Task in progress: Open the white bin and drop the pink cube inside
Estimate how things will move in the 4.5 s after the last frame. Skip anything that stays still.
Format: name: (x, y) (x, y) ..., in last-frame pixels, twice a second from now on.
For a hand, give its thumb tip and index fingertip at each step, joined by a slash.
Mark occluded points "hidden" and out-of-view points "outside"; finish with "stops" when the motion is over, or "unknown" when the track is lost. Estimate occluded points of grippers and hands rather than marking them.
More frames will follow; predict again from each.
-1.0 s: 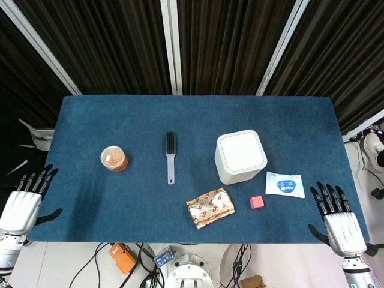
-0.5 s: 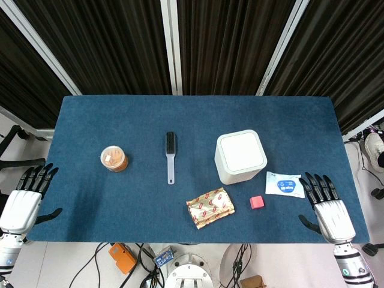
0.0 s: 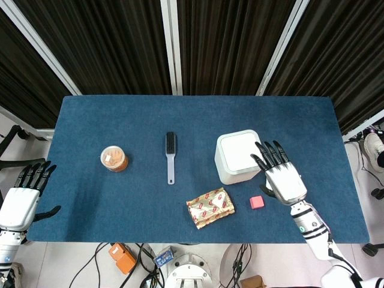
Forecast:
pink cube: (257, 202) (257, 202) (257, 202) (257, 202) (257, 202) (258, 202) (259, 192) (258, 164) (253, 160) (247, 165)
right robot hand: (261, 186)/(251, 155) (255, 186)/(246, 159) (257, 187)/(247, 155) (278, 206)/(271, 169) (270, 216)/(261, 187) (263, 213)/(256, 194) (262, 199)/(259, 184) (260, 172)/(259, 157) (254, 167)/(251, 139) (285, 198)/(283, 161)

